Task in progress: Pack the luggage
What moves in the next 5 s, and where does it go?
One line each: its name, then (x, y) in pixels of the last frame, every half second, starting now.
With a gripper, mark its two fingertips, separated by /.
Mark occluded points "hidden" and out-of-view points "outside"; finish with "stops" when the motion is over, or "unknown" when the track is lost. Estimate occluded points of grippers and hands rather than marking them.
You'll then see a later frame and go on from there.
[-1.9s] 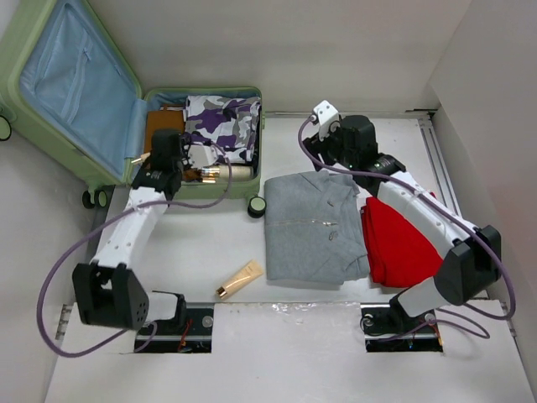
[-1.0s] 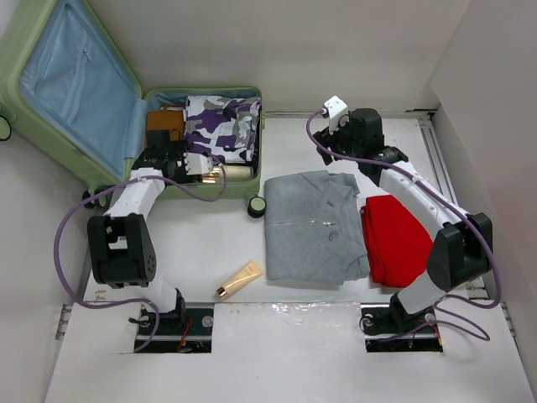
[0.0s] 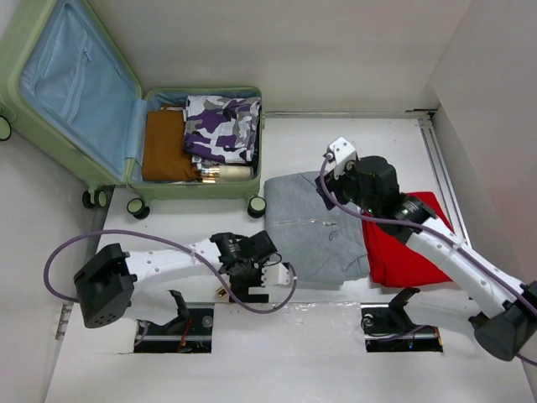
beige tube with gold cap: (240, 280) hidden (225, 207) (161, 150) hidden (170, 175) stops
folded grey zip sweater: (315, 228) (315, 228) (315, 228) (315, 228) (315, 228) (315, 228) (315, 228) (315, 228) (315, 228) (322, 227) (325, 224)
folded red garment: (409, 241) (409, 241) (409, 241) (409, 241) (409, 241) (409, 241) (409, 241) (409, 241) (409, 241) (416, 241) (420, 241)
robot's left gripper: (246, 267)/(243, 299) (238, 276)/(238, 279) (217, 204)/(218, 208) (160, 152)/(161, 155) (164, 168)/(164, 172) (164, 145)/(169, 168) (197, 126)/(214, 153) (265, 211)/(281, 235) (262, 235)/(284, 243) (279, 233)/(296, 236) (291, 223)/(301, 222)
robot's right gripper: (318, 188)/(337, 172) (331, 187)/(354, 173) (320, 180)/(340, 165) (312, 151)/(331, 136) (312, 147)/(331, 133) (315, 147)/(334, 133) (353, 158)/(381, 148) (364, 198)/(392, 195) (343, 216)/(369, 212) (333, 227)/(355, 224) (332, 223)/(341, 222)

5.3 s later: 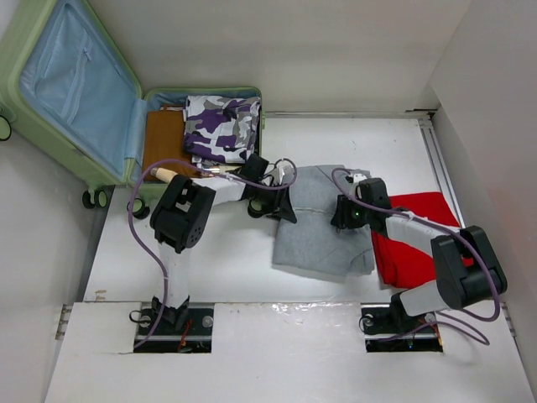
folded grey zip sweater: (324, 221) (306, 202) (283, 144) (226, 133) (189, 137) (180, 139) stops
folded red garment: (420, 241) (420, 241) (420, 241) (420, 241) (420, 241) (420, 241) (420, 241) (420, 241) (414, 234) (374, 199) (362, 188)
robot's left gripper: (293, 222)/(296, 221) (277, 193)/(282, 196) (263, 131)/(269, 136) (199, 116)/(206, 120) (146, 147)/(153, 148) (148, 145)/(154, 145) (127, 128)/(158, 129) (157, 108)/(192, 118) (173, 123)/(205, 134) (241, 141)/(266, 159) (287, 174)/(309, 185)
robot's right gripper: (330, 222)/(339, 221) (344, 189)/(357, 184) (361, 187)/(376, 183) (363, 186)/(379, 182) (362, 184)/(377, 179) (360, 185)/(375, 179) (359, 176)/(386, 167) (381, 222)/(411, 219) (381, 238)/(392, 236) (330, 191)/(341, 190) (352, 154)/(376, 150)

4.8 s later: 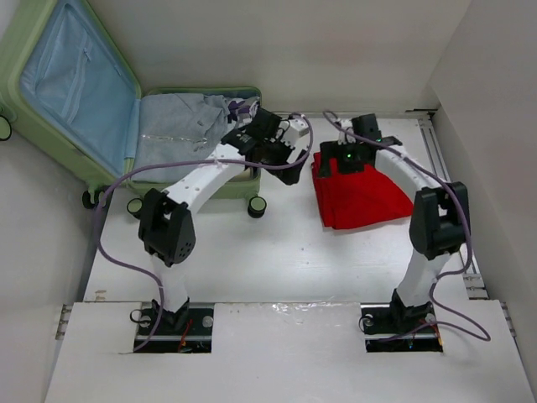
folded red garment: (362, 188) (362, 188) (363, 188) (363, 187) (351, 185) (308, 161) (266, 135) (221, 136) (213, 129) (216, 123) (216, 123)
robot's left gripper: (277, 164)/(298, 181) (298, 198)/(322, 199) (321, 197)/(342, 190) (333, 193)/(335, 192) (322, 184)/(325, 185) (283, 149)/(286, 152) (226, 111)/(230, 113) (179, 143)/(183, 144) (193, 120)/(197, 122) (172, 109)/(193, 123) (180, 78)/(210, 92)
robot's right gripper: (319, 176)/(341, 172) (381, 184)/(403, 183) (378, 185)/(396, 183) (376, 187)/(390, 185) (387, 186)/(410, 184) (409, 171)/(437, 167) (410, 175)/(439, 171) (409, 176)/(438, 172) (409, 179)/(439, 174) (406, 181)/(435, 176) (372, 178)/(397, 170)

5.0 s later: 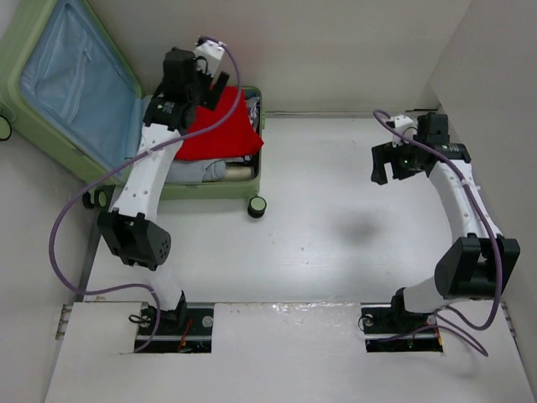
green hard-shell suitcase: (128, 114) (128, 114) (128, 114) (128, 114) (128, 114) (128, 114) (128, 114) (144, 120) (165, 127) (186, 134) (191, 136)
robot's left gripper: (180, 78)/(210, 92) (229, 144)/(247, 154) (225, 148)/(247, 159) (124, 80)/(165, 82) (23, 78)/(65, 73) (42, 67)/(81, 68) (4, 56)/(46, 59) (8, 69)/(11, 69) (117, 54)/(124, 55) (276, 92)/(310, 118) (94, 93)/(140, 94)
robot's right gripper: (372, 178)/(397, 170) (363, 189)/(387, 180) (366, 187)/(393, 179) (281, 122)/(304, 110) (248, 141)/(266, 134) (244, 149)/(260, 143) (245, 149)/(260, 143) (245, 150)/(261, 144) (250, 154)/(265, 147) (330, 123)/(356, 118) (282, 149)/(306, 131)

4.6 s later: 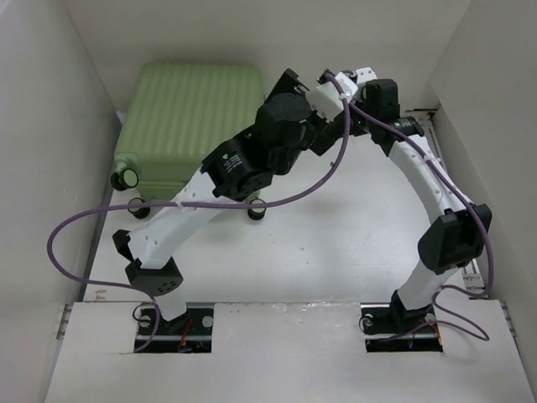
robot's left gripper: (288, 90)/(324, 118) (86, 122)/(131, 122) (81, 189)/(119, 184) (93, 189)/(121, 187) (111, 188)/(116, 188) (110, 188)/(115, 188) (96, 194)/(112, 194) (108, 226)/(126, 224) (116, 200)/(134, 203) (116, 184)/(132, 193) (121, 171)/(135, 182)
robot's right gripper: (333, 127)/(360, 120) (270, 153)/(293, 134) (236, 179)/(256, 158) (234, 182)/(255, 164) (233, 190)/(255, 170) (232, 186)/(256, 166) (238, 190)/(257, 178) (236, 191)/(255, 179) (236, 191)/(254, 180) (236, 191)/(253, 179) (240, 183)/(256, 172)

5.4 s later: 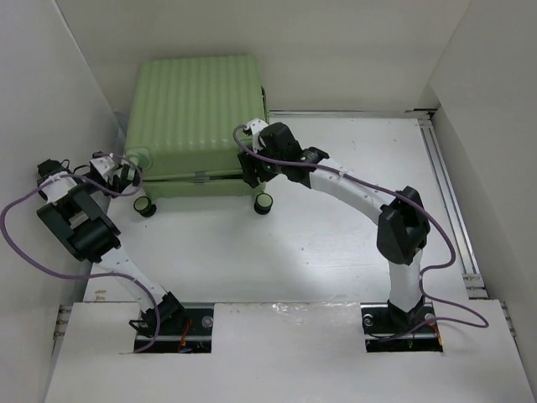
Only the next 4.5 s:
green hard-shell suitcase: (198, 131) (202, 131) (202, 131) (202, 131) (203, 131) (207, 132) stops
robot's left gripper: (124, 166)/(134, 178) (144, 187)/(155, 199) (138, 183)/(152, 192) (144, 185)/(146, 186) (146, 191)/(148, 193) (159, 197)/(160, 200) (179, 205)/(179, 209) (208, 208)/(208, 209) (189, 197)/(191, 204) (133, 156)/(170, 175)
robot's right gripper: (245, 177)/(261, 166) (252, 177)/(268, 166) (253, 177)/(268, 167) (252, 178)/(268, 167) (252, 179)/(268, 168) (255, 180)/(271, 171) (262, 175)/(278, 167) (255, 180)/(271, 171) (256, 179)/(272, 171) (260, 180)/(276, 171)

